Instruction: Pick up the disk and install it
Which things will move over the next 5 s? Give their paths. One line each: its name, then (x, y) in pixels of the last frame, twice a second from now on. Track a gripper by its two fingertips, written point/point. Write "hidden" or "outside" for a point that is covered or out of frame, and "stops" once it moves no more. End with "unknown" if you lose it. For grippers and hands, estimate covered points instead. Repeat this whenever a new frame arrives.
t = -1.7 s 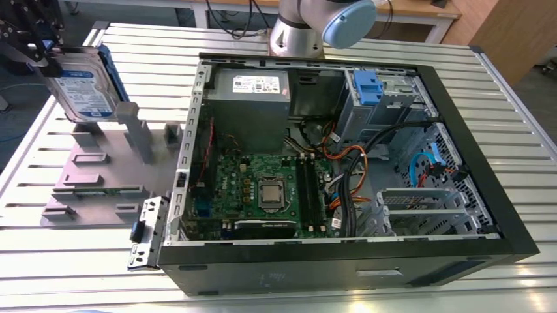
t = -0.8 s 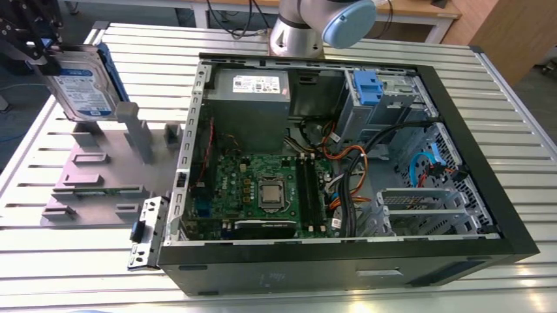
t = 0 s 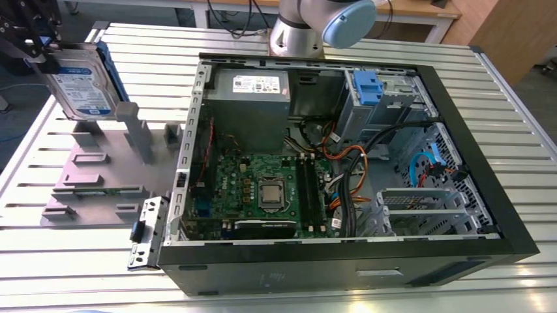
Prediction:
gripper: (61, 61)/(54, 72) (61, 60)/(53, 71) (60, 59)/(52, 70) (59, 58)/(51, 69) (59, 57)/(51, 68) (58, 56)/(50, 67) (58, 55)/(49, 66) (57, 54)/(49, 65) stops

